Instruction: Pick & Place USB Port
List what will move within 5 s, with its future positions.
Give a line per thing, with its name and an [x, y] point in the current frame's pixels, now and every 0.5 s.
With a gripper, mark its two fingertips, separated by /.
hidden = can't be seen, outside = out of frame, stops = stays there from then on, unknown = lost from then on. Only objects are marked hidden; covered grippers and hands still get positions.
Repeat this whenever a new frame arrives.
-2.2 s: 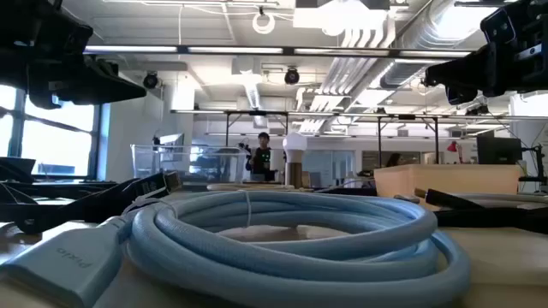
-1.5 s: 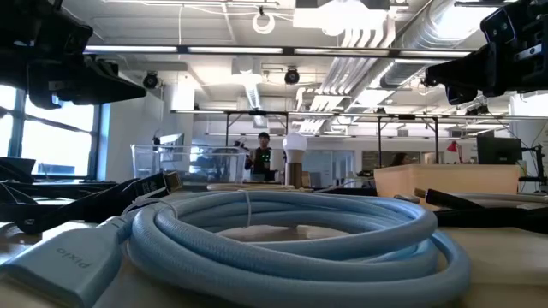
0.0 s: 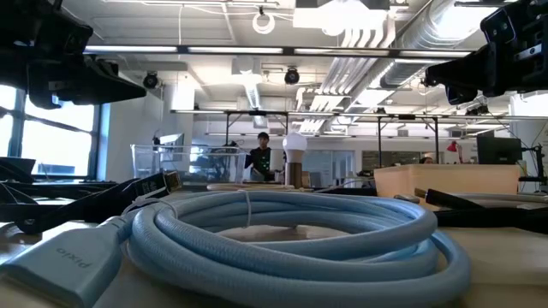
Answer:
beige coiled cable: [248, 187] [248, 187] [248, 187] [248, 187] [248, 187] [248, 187] [248, 187] [248, 187] [248, 187] [249, 178] [249, 167]
robot's left gripper: [144, 92]/[144, 92] [144, 92]/[144, 92] [144, 92]/[144, 92] [144, 92]/[144, 92] [144, 92]/[144, 92] [144, 92]/[144, 92] [144, 89]/[144, 89] [144, 92]/[144, 92] [146, 93]/[146, 93] [146, 93]/[146, 93] [147, 64]/[147, 64]
robot's right gripper: [427, 74]/[426, 74] [427, 71]/[427, 71] [429, 50]/[429, 50] outside [322, 20]/[319, 24] [282, 92]/[277, 91] [274, 154]/[267, 150] [266, 151]/[260, 147] [268, 184]/[262, 178] [266, 208]/[262, 201] [252, 171]/[252, 170]

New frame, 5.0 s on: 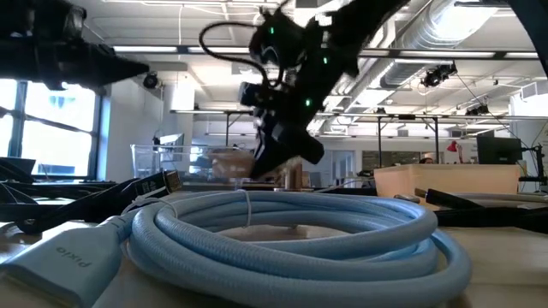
beige coiled cable: [249, 167] [331, 60] [426, 86] hidden hidden hidden hidden hidden hidden hidden hidden
small black coiled cable: [337, 192] [337, 192] [337, 192] [337, 192] [337, 192] [337, 192] [337, 192] [337, 192] [337, 192] [337, 192] [327, 178]
robot's left gripper: [147, 64]/[147, 64] [141, 54]/[141, 54] [136, 49]/[136, 49] [130, 26]/[130, 26] outside [262, 12]/[252, 9] [293, 124]/[277, 129] [324, 156]/[307, 167] [318, 172]/[300, 183] [320, 191]/[300, 202] [308, 195]/[307, 196]
robot's right gripper: [252, 171]/[252, 170] [336, 69]/[336, 68] [400, 93]/[401, 93] [419, 157]/[420, 157] [393, 151]/[403, 151] [366, 128]/[371, 136] [368, 131]/[372, 137] [369, 131]/[372, 137] [369, 131]/[372, 136] [368, 129]/[371, 135] [366, 126]/[367, 133]

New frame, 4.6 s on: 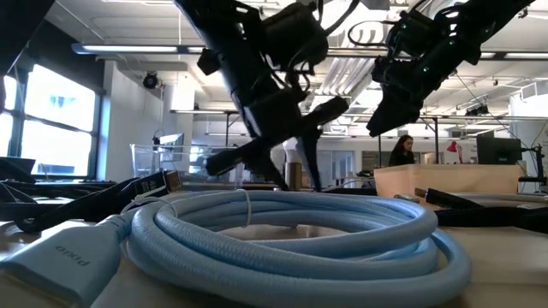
small black coiled cable: [337, 192] [324, 174] [259, 104] [190, 87] [192, 129] [197, 145] [197, 172] [197, 178] stops
white coiled cable: [497, 202] [497, 202] [497, 202] [497, 202] [497, 202] [497, 202] [497, 202] [497, 202] [497, 202] [497, 202] [482, 196]
robot's left gripper: [321, 196]/[301, 207] [300, 190]/[299, 191] [228, 97]/[228, 97] [180, 88]/[180, 89] [184, 131]/[184, 131] [193, 143]/[193, 143] [197, 143]/[192, 145] [225, 123]/[218, 116] [242, 113]/[230, 108] [244, 100]/[228, 96] [226, 88]/[203, 82]
robot's right gripper: [368, 129]/[371, 135] [365, 125]/[366, 131] [366, 119]/[363, 127] [370, 114]/[364, 123] [367, 115]/[363, 122] [367, 115]/[363, 122] [366, 113]/[362, 121] [387, 41]/[369, 58] [504, 102]/[486, 118] [545, 201]/[522, 201] [502, 207]/[493, 207]

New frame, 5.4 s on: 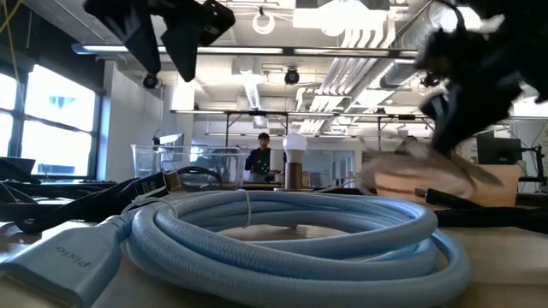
white coiled cable: [422, 172] [394, 87] [427, 116] [436, 156] hidden hidden hidden hidden hidden hidden hidden
robot's left gripper: [191, 78]/[160, 72] [178, 93]/[152, 93] [159, 100]/[138, 102] [158, 100]/[137, 102] [161, 100]/[139, 102] [159, 88]/[134, 93] [162, 86]/[138, 91] stops
robot's right gripper: [427, 154]/[426, 155] [385, 52]/[385, 52] [419, 106]/[419, 106] [423, 155]/[425, 154] [382, 121]/[386, 123] [444, 31]/[428, 52] outside/[530, 122] outside outside outside outside

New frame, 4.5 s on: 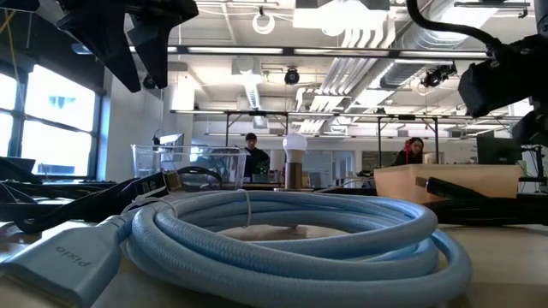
black looped USB cable: [495, 207] [503, 211] [491, 180] [449, 97] [406, 14] [396, 9] [377, 5] [360, 4] [351, 9] [313, 26] [242, 67]
robot's left gripper: [164, 86]/[140, 90] [164, 85]/[140, 90] [218, 33]/[205, 47] [232, 15]/[222, 31] outside outside outside outside outside outside [203, 64]/[203, 64]
robot's right gripper: outside outside [470, 189]/[469, 189] [400, 82]/[400, 82] outside outside outside outside outside [311, 10]/[313, 11] [332, 42]/[334, 39]

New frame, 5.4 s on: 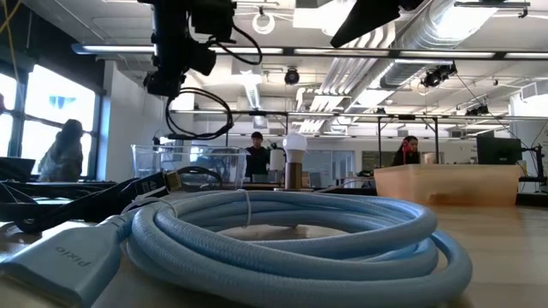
black looped USB cable: [199, 114] [201, 135] [198, 157] [196, 162] [194, 166] stops
robot's left gripper: [174, 96]/[174, 96] [178, 118]/[178, 118] [174, 138]/[174, 138] [177, 130]/[173, 137] [175, 81]/[169, 85] [62, 40]/[32, 26] outside outside outside outside outside
robot's right gripper: [335, 46]/[337, 44] [339, 59]/[341, 57] [339, 58]/[340, 56] [340, 59]/[340, 57] [342, 61]/[343, 60] [347, 65]/[347, 65] [343, 61]/[343, 61] [339, 57]/[339, 58] [348, 49]/[343, 55] outside outside

